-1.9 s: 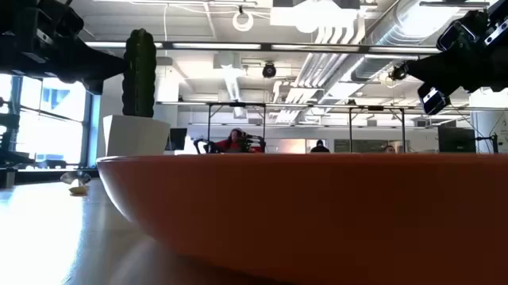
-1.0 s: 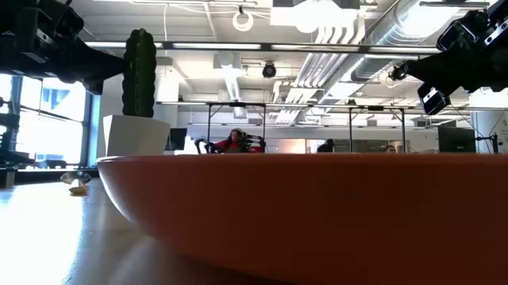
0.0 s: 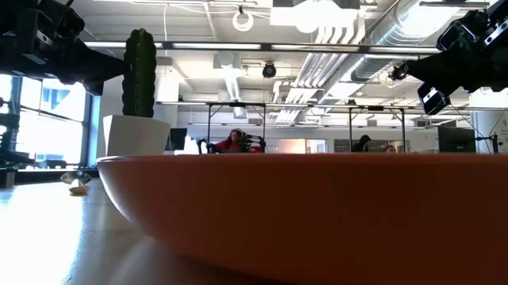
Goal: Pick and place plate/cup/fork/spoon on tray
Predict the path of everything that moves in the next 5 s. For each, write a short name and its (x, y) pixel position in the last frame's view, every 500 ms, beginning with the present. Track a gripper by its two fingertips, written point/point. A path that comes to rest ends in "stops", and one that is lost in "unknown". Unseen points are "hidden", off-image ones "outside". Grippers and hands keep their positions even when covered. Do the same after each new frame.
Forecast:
orange plate: (333, 214) (333, 214) (333, 214) (333, 214) (333, 214) (333, 214) (333, 200) (343, 148) (346, 207) (328, 210) (259, 205)
robot's left gripper: (131, 67)/(131, 67) (132, 65)/(132, 65) (131, 55)/(131, 55) (148, 63)/(144, 52) (188, 95)/(184, 84) (249, 121)/(248, 110) (274, 170)/(274, 165) (267, 173)/(266, 171) (269, 166)/(270, 164) (260, 182)/(260, 182) (265, 177)/(265, 177)
robot's right gripper: (408, 69)/(408, 69) (393, 67)/(393, 67) (406, 4)/(406, 4) (391, 37)/(391, 37) (375, 84)/(375, 84) (371, 49)/(371, 49) (368, 67)/(368, 67) (366, 73)/(366, 73) (365, 68)/(365, 68) stops

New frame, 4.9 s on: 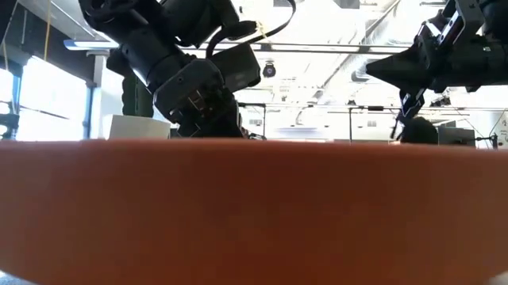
orange plate: (254, 212) (277, 179) (299, 145) (308, 137) (299, 161) (294, 168) (301, 170) (323, 172) (328, 172) stops
robot's left gripper: (263, 177)/(263, 177) (293, 115)/(293, 115) (286, 96)/(286, 96) (267, 126)/(268, 126) (260, 148)/(261, 148) (261, 147)/(262, 147) (232, 173)/(233, 173) (261, 170)/(261, 170) (251, 141)/(252, 141) (242, 84)/(242, 84) (251, 57)/(251, 56)
robot's right gripper: (365, 68)/(365, 68) (364, 46)/(364, 46) outside outside (300, 10)/(300, 10) (299, 12)/(299, 13) (299, 24)/(299, 24) (297, 2)/(297, 2) (308, 32)/(308, 32) (328, 27)/(331, 32) (385, 32)/(389, 38)

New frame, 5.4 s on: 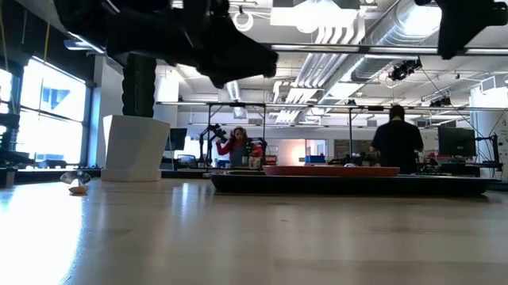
robot's left gripper: (279, 69)/(281, 61) (354, 56)/(361, 43) (439, 35)/(458, 13) (488, 78)/outside outside outside (502, 99)/outside (478, 62)/outside (451, 64)/(474, 60) (340, 32)/(352, 26) (199, 14)/(204, 11)
robot's right gripper: (445, 57)/(449, 61) outside (461, 65)/(466, 67) (477, 66)/(480, 67) (442, 71)/(443, 71) (448, 72)/(449, 72) (477, 63)/(476, 64) (482, 48)/(482, 51) (483, 44)/(482, 47) (491, 37)/(490, 41) (500, 46)/(499, 49)

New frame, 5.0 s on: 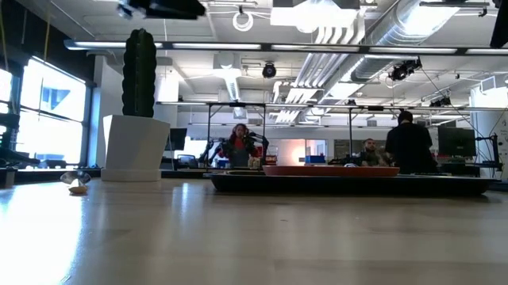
purple translucent cup: hidden hidden hidden hidden hidden hidden (462, 114) (348, 94) (279, 108) (209, 88) (167, 111)
robot's left gripper: (199, 14)/(204, 11) (186, 32)/(185, 26) (214, 47)/(214, 41) (214, 38)/(214, 31) (213, 38)/(214, 31) (214, 44)/(215, 37) (217, 55)/(218, 48) (225, 44)/(225, 36) (222, 44)/(224, 37) (206, 3)/outside outside
robot's right gripper: (500, 46)/(499, 49) (494, 64)/(493, 65) outside outside outside outside (477, 66)/(477, 66) (348, 72)/(348, 72) (292, 90)/(292, 90) (248, 72)/(248, 72) (206, 95)/(206, 95)

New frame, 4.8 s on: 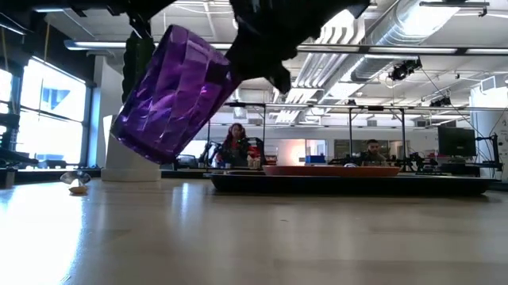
purple translucent cup: (174, 95) (158, 134) (132, 134) (124, 128) (131, 102) (149, 121) (145, 132) (141, 142) stops
robot's left gripper: outside (182, 9)/outside (174, 4)/outside (174, 9)/outside (172, 5)/outside (170, 0)/outside (170, 4)/outside (168, 8)/outside (161, 46)/(160, 37) (163, 38)/(163, 29) (167, 37)/(167, 28)
robot's right gripper: (214, 82)/(214, 82) (189, 103)/(189, 103) (173, 117)/(173, 117) (162, 108)/(162, 108) (170, 78)/(170, 78) (183, 91)/(183, 91) (180, 106)/(180, 106) (174, 104)/(182, 110) (233, 84)/(239, 84) (308, 57)/(312, 50) outside

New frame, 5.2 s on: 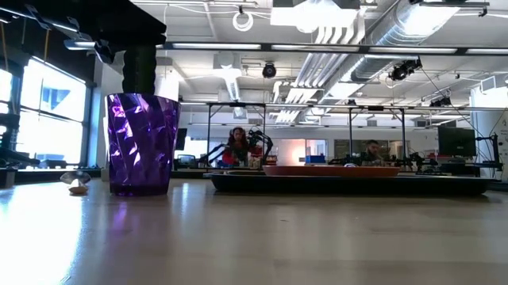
purple translucent cup: (141, 142) (141, 142) (142, 142) (142, 142) (147, 143) (175, 125) (227, 113) (249, 140) (249, 154) stops
robot's left gripper: (167, 37)/(167, 28) (177, 62)/(179, 54) (170, 87)/(169, 77) (162, 110)/(164, 106) (158, 117)/(158, 115) (172, 124)/(172, 124) (226, 90)/(226, 90) (244, 132)/(245, 131) (240, 145)/(240, 145) (239, 134)/(247, 131) (249, 80)/(257, 77)
robot's right gripper: outside (416, 16)/(416, 16) (413, 37)/(412, 38) (414, 44)/(408, 51) (415, 42)/(409, 50) (415, 38)/(409, 47) (415, 37)/(409, 46) (414, 37)/(408, 47) (414, 38)/(408, 48) (415, 39)/(409, 49) (416, 44)/(410, 55)

